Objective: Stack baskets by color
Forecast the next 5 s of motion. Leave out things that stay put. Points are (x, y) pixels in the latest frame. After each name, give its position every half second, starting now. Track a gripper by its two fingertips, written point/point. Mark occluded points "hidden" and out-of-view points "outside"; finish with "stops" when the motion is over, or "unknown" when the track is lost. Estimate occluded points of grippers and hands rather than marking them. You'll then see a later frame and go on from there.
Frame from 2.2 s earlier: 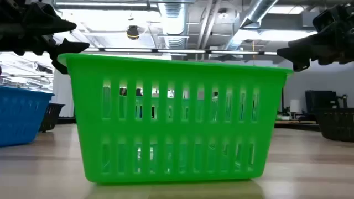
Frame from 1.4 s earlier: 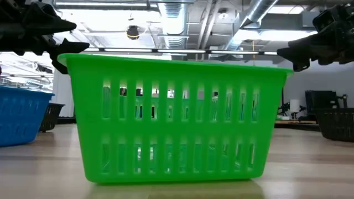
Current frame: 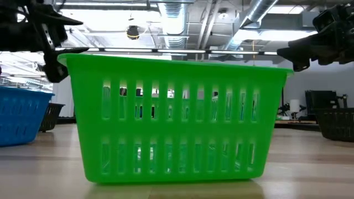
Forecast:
robot's left gripper: (87, 49)/(82, 27) (87, 50)/(86, 28) (92, 52)/(91, 31) (92, 52)/(91, 31) (93, 53)/(93, 33) (94, 53)/(94, 33) (91, 13)/outside outside (95, 10)/outside (90, 39)/(97, 21) (105, 32)/(108, 10)
robot's right gripper: (289, 48)/(277, 56) (288, 40)/(277, 52) (288, 41)/(277, 53) (288, 44)/(277, 54) (286, 41)/(277, 57) (283, 40)/(277, 60) (284, 2)/(276, 22) outside/(271, 1) (259, 20)/(264, 36) (279, 48)/(291, 62) (323, 23)/(338, 45)

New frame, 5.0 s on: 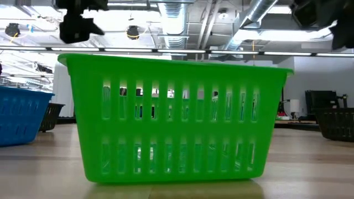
robot's left gripper: (105, 32)/(108, 10) (97, 31)/(101, 7) (87, 41)/(93, 21) (90, 65)/(99, 56) (90, 63)/(100, 54) (96, 76)/(105, 75) (109, 101)/(117, 101) (107, 114)/(116, 111) (114, 79)/(124, 72) (106, 51)/(114, 41) (101, 33)/(107, 22)
robot's right gripper: (323, 23)/(338, 45) outside (305, 62)/(319, 74) (250, 80)/(261, 88) (181, 52)/(189, 62) (171, 48)/(178, 56) (211, 33)/(219, 36) (219, 33)/(225, 36) (193, 35)/(206, 41) (147, 53)/(162, 63) (132, 94)/(147, 104)

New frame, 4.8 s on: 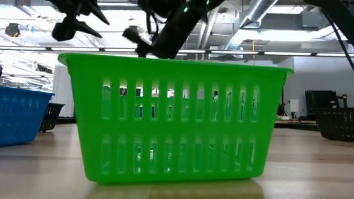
blue plastic basket: hidden hidden hidden hidden (217, 38) (224, 61) (228, 79) (230, 88) (231, 97) (233, 104) (235, 106)
robot's left gripper: (103, 36)/(109, 25) (100, 32)/(106, 21) (100, 32)/(105, 21) (101, 31)/(107, 19) (111, 19)/(115, 6) (111, 19)/(116, 8) stops
robot's right gripper: (134, 83)/(149, 93) (130, 105)/(145, 115) (135, 118)/(137, 119) (153, 64)/(153, 64) (233, 44)/(233, 44) (243, 69)/(244, 69) (240, 85)/(240, 85) (241, 89)/(241, 90) (246, 101)/(247, 102) (247, 101)/(248, 102) (251, 103)/(252, 104)

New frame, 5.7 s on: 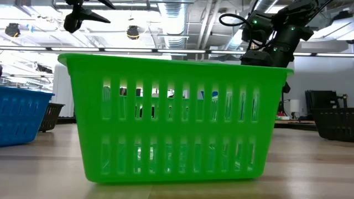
blue plastic basket: (237, 108) (242, 112) (247, 116) hidden hidden hidden hidden hidden hidden hidden hidden
robot's left gripper: (110, 21)/(115, 10) (110, 21)/(115, 10) (109, 23)/(114, 12) (108, 26)/(113, 15) (107, 27)/(112, 17) stops
robot's right gripper: (252, 103)/(254, 105) (253, 103)/(257, 107) (253, 102)/(257, 105) (259, 117)/(263, 120) (244, 108)/(251, 113) (234, 90)/(240, 97) (260, 92)/(265, 96) (290, 102)/(295, 103) (332, 102)/(336, 101) (347, 101)/(353, 99) outside

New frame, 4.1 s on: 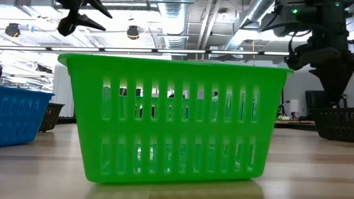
black plastic basket: (337, 124) (337, 124) (337, 124) (327, 121) (302, 103) hidden hidden hidden hidden hidden hidden
robot's right gripper: (335, 101)/(339, 100) (351, 104)/outside outside (344, 112)/(345, 112) (291, 90)/(291, 90) (256, 70)/(256, 71) (237, 86)/(237, 86) (237, 94)/(237, 94) (240, 95)/(240, 95) (241, 97)/(242, 98) (240, 97)/(242, 98)

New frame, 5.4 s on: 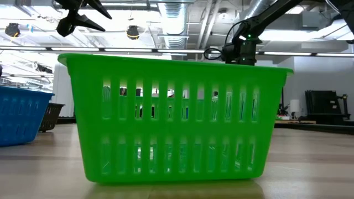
robot's right gripper: (242, 98)/(244, 98) (242, 97)/(244, 98) (241, 89)/(244, 91) (240, 92)/(243, 94) (238, 92)/(241, 94) (240, 94)/(242, 95) (240, 95)/(242, 96) (245, 104)/(247, 104) (247, 104)/(247, 104) (247, 103)/(247, 104) (250, 102)/(251, 103)

